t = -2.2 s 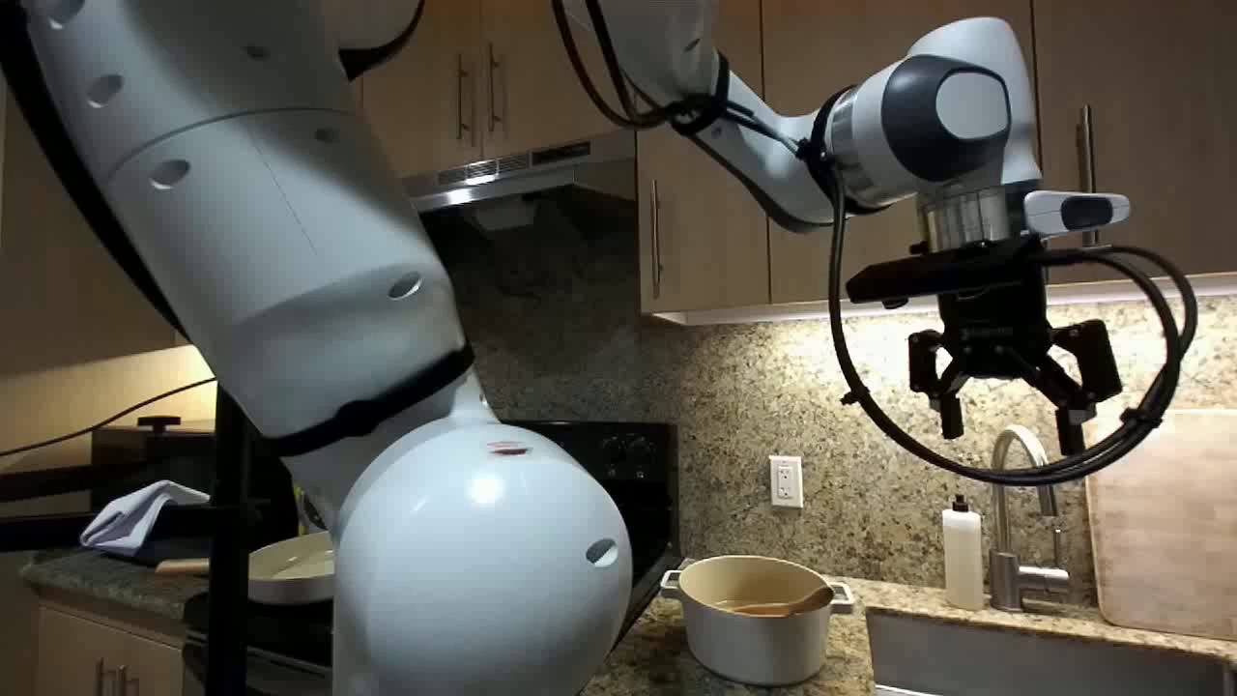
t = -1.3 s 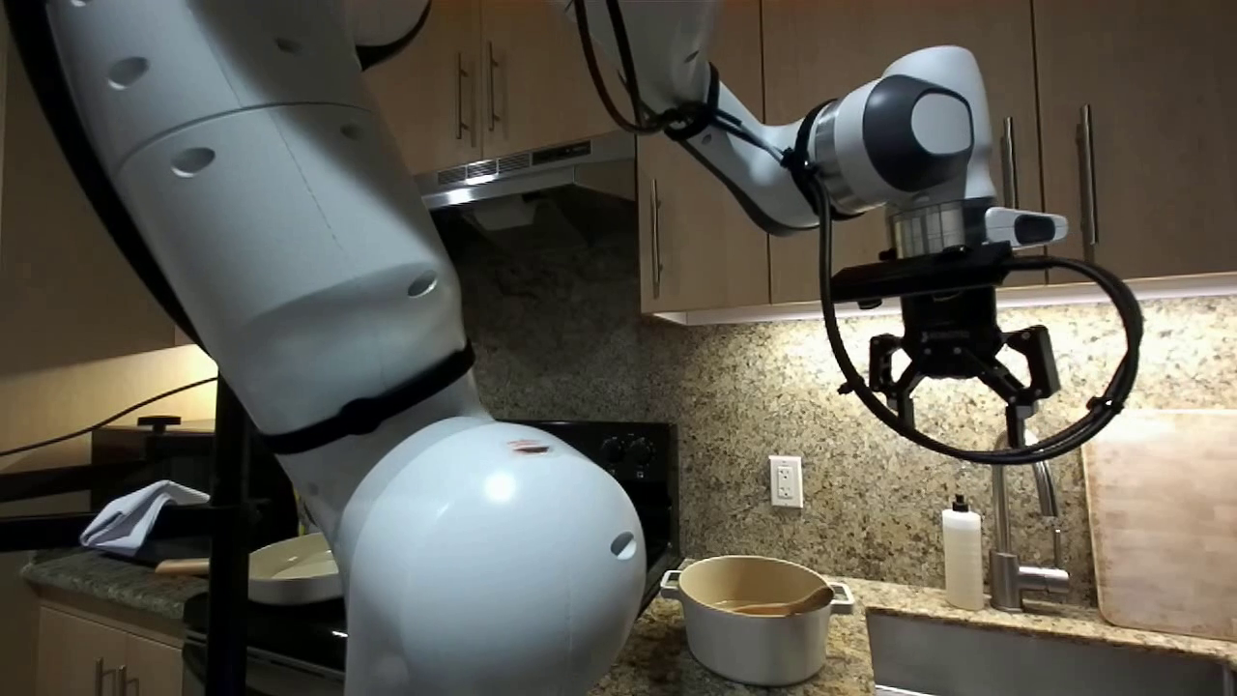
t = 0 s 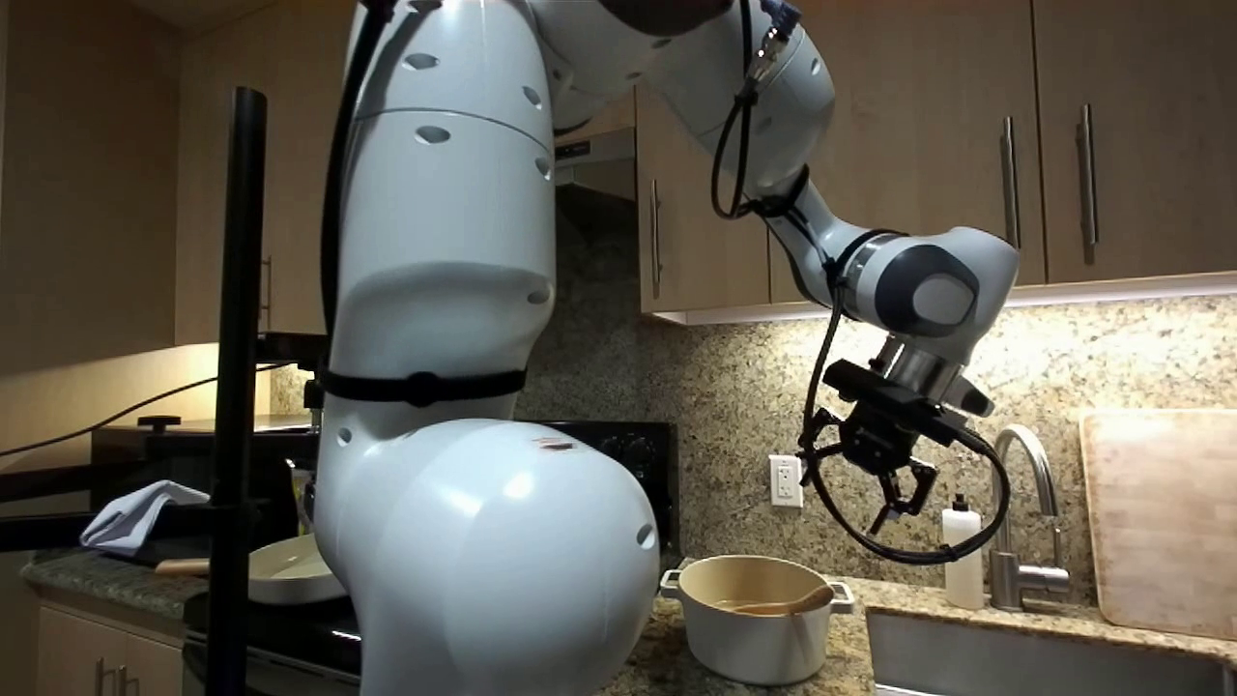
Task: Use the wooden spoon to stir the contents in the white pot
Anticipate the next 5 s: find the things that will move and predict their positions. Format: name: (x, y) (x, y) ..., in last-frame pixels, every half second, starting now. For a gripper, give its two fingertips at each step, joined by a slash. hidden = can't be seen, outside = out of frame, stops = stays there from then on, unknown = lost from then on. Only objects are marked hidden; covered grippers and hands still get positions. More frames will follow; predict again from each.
gripper: (871, 533)/(807, 490) (862, 557)/(803, 511) (866, 582)/(804, 539) (861, 593)/(797, 553) (868, 605)/(800, 570) (864, 615)/(797, 585) (873, 617)/(805, 587) (861, 621)/(798, 593) (842, 616)/(813, 603) (838, 614)/(819, 605) (850, 594)/(830, 588)

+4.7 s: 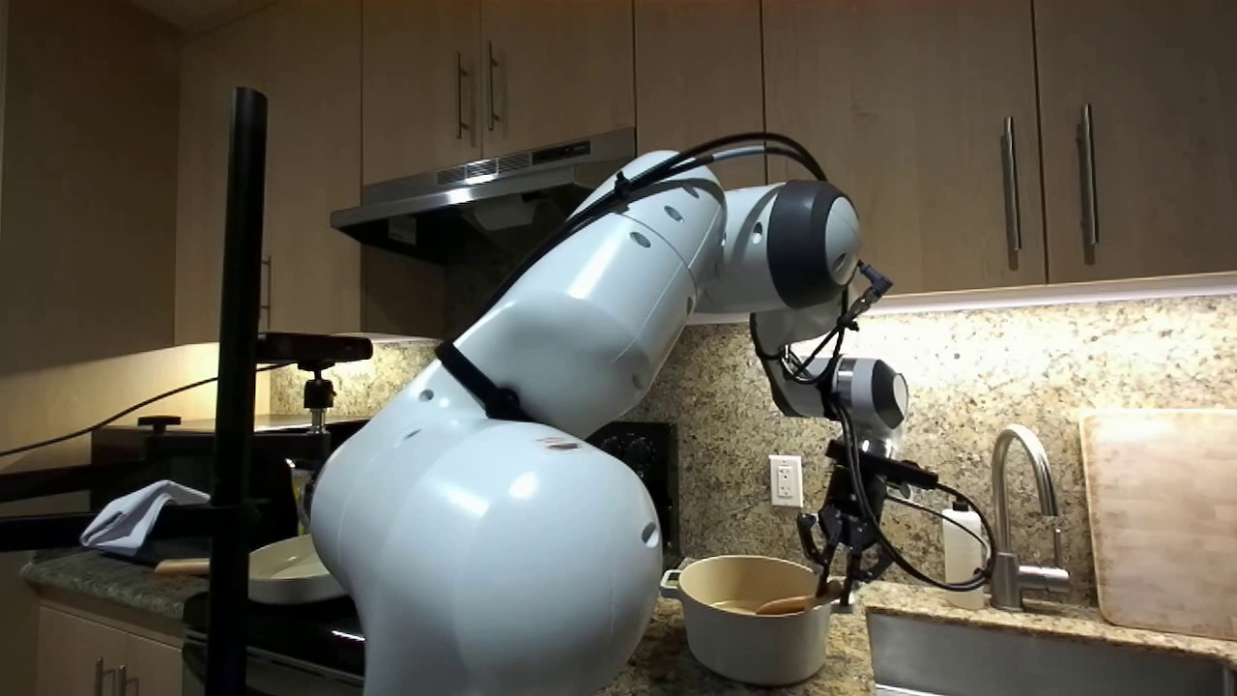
wooden spoon: (789, 607) (796, 603) (784, 599) (768, 597) (760, 596) (784, 597) (816, 597) (814, 590) (810, 587) (788, 589) (775, 597)
gripper: (842, 609)/(823, 601) (849, 586)/(829, 580) (834, 580)/(814, 575) (818, 577)/(799, 574) (807, 572)/(788, 570) (834, 577)/(814, 574) (863, 573)/(841, 571) (850, 556)/(830, 559) (842, 551)/(823, 555) (824, 555)/(805, 557) (816, 576)/(797, 578)

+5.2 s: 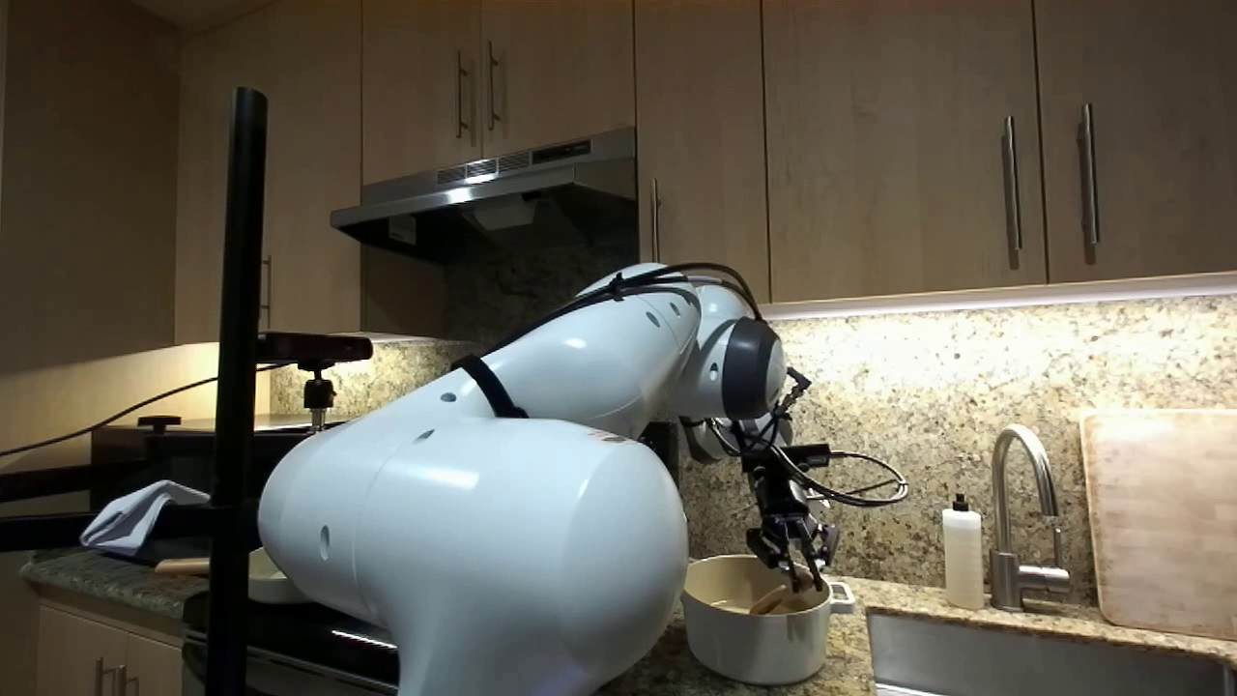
wooden spoon: (773, 601) (776, 595) (785, 589) (829, 582) (820, 580) (780, 584) (769, 586) (759, 587) (768, 599) (784, 599) (798, 592)
gripper: (819, 587)/(801, 588) (800, 576)/(782, 577) (829, 552)/(810, 555) (875, 538)/(857, 542) (868, 531)/(851, 535) (837, 532)/(821, 536) (833, 537)/(818, 541) (816, 544)/(800, 545) (831, 583)/(813, 585) (841, 588)/(824, 591) (844, 559)/(827, 563)

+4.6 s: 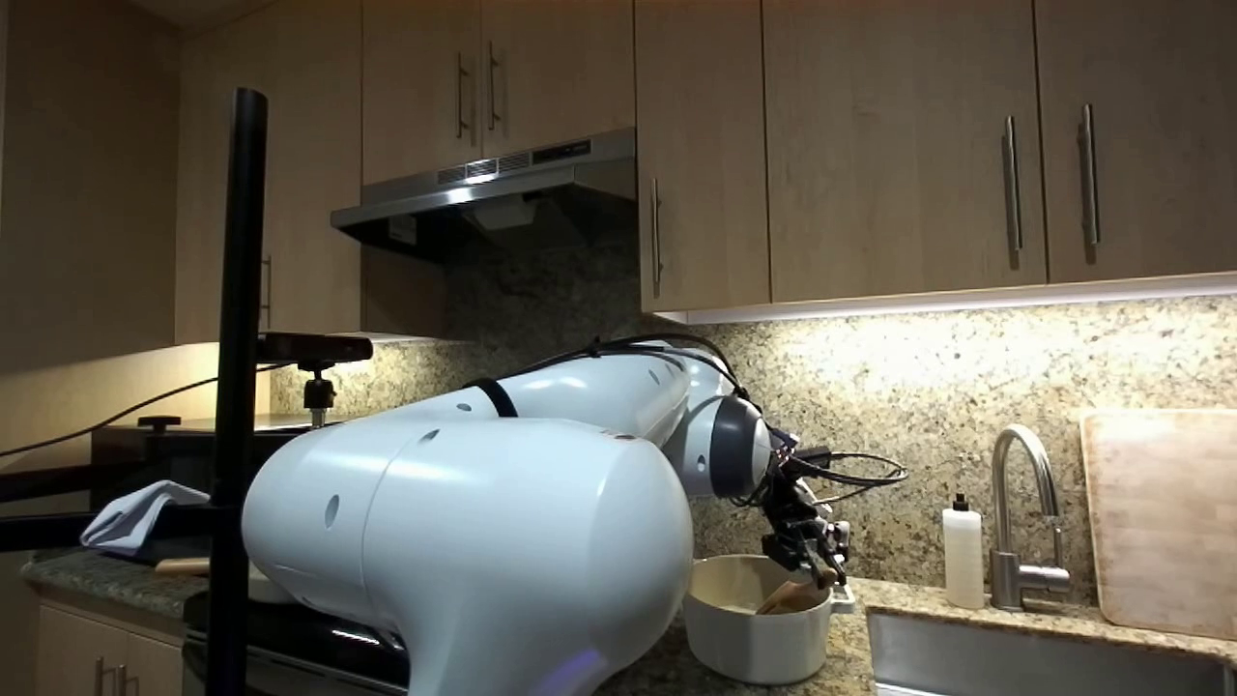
wooden spoon: (787, 597) (801, 590) (792, 583) (781, 576) (774, 569) (798, 565) (798, 569) (768, 577) (740, 584) (769, 582) (813, 579)
gripper: (843, 582)/(825, 585) (844, 556)/(826, 560) (822, 543)/(805, 548) (787, 525)/(771, 530) (798, 500)/(782, 505) (823, 489)/(807, 495) (826, 508)/(809, 514) (809, 526)/(794, 532) (784, 544)/(769, 549) (810, 535)/(795, 541) (870, 519)/(853, 525)

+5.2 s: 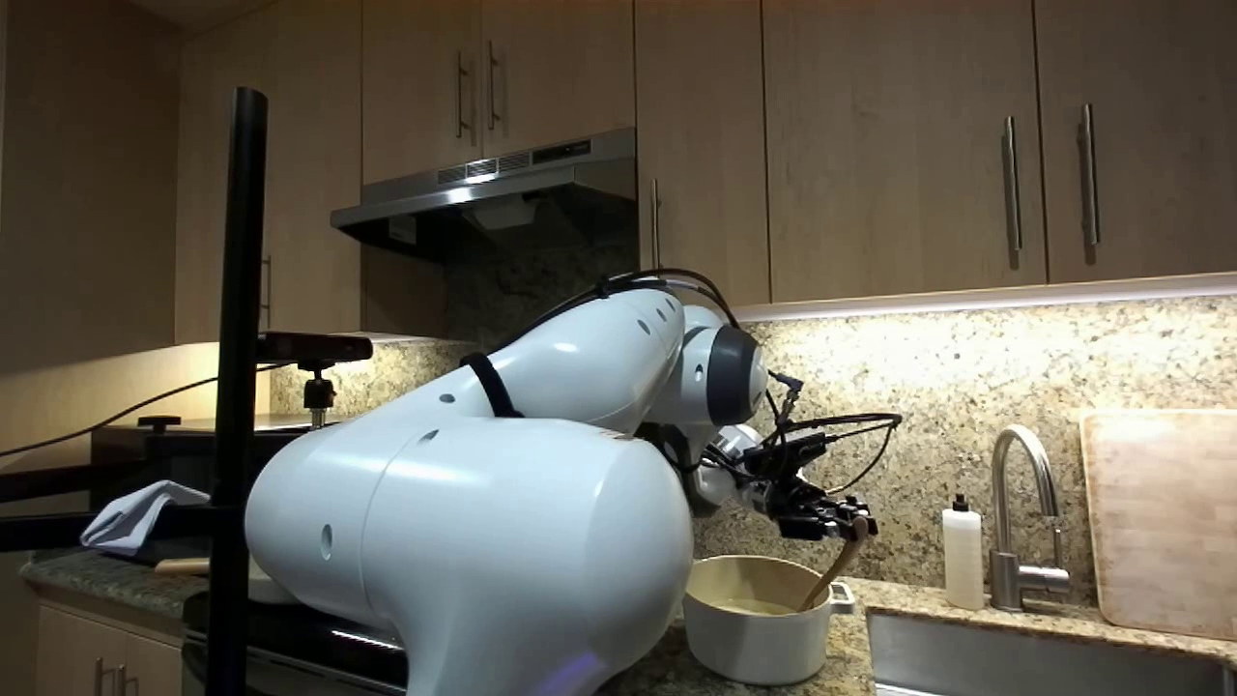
wooden spoon: (827, 578) (791, 580) (754, 581) (743, 582) (745, 583) (751, 584) (787, 592) (783, 597) (761, 589) (764, 584) (798, 584)
gripper: (873, 526)/(857, 532) (842, 542)/(827, 548) (809, 544)/(794, 549) (805, 556)/(790, 559) (812, 559)/(797, 561) (809, 560)/(794, 561) (848, 565)/(831, 566) (847, 576)/(830, 578) (820, 568)/(805, 572) (801, 553)/(788, 559) (852, 548)/(837, 555)

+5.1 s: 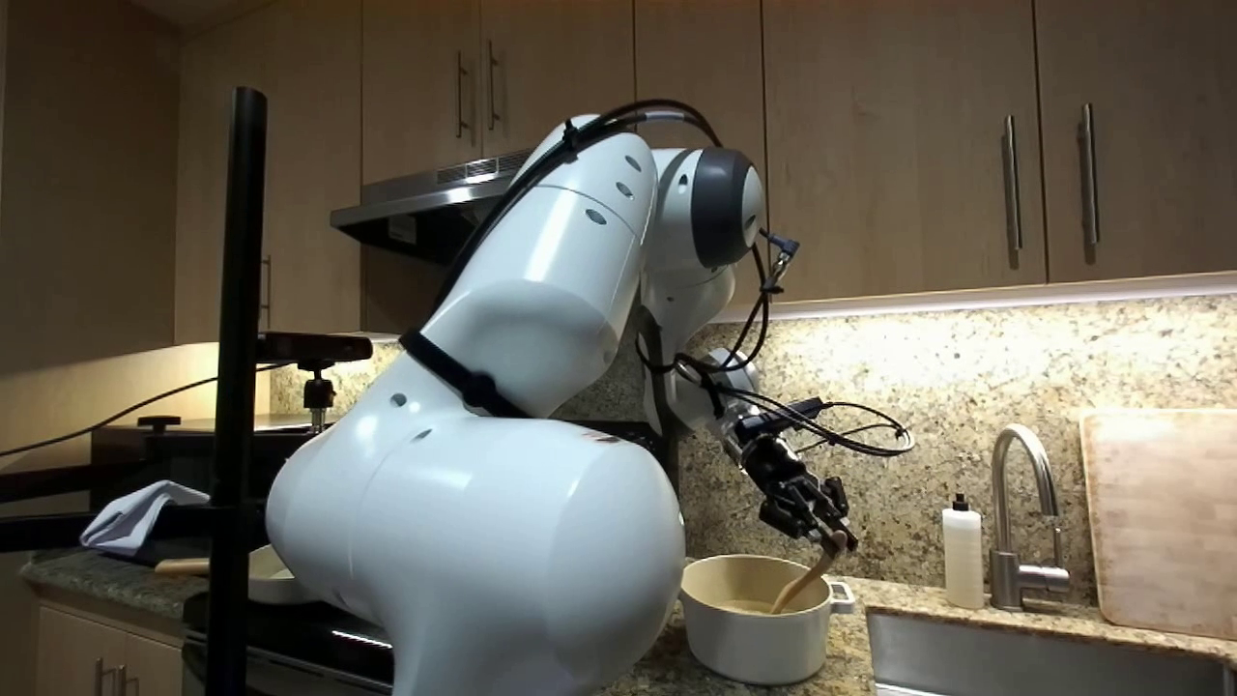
wooden spoon: (802, 584) (785, 586) (767, 590) (762, 586) (783, 591) (799, 591) (799, 587) (790, 582) (781, 577) (779, 564) (779, 548)
gripper: (855, 547)/(840, 554) (837, 545)/(821, 549) (826, 552)/(810, 553) (826, 550)/(810, 550) (846, 562)/(830, 561) (870, 563)/(853, 563) (856, 558)/(839, 559) (831, 561)/(815, 563) (823, 536)/(808, 538) (846, 515)/(832, 519) (837, 484)/(824, 489)

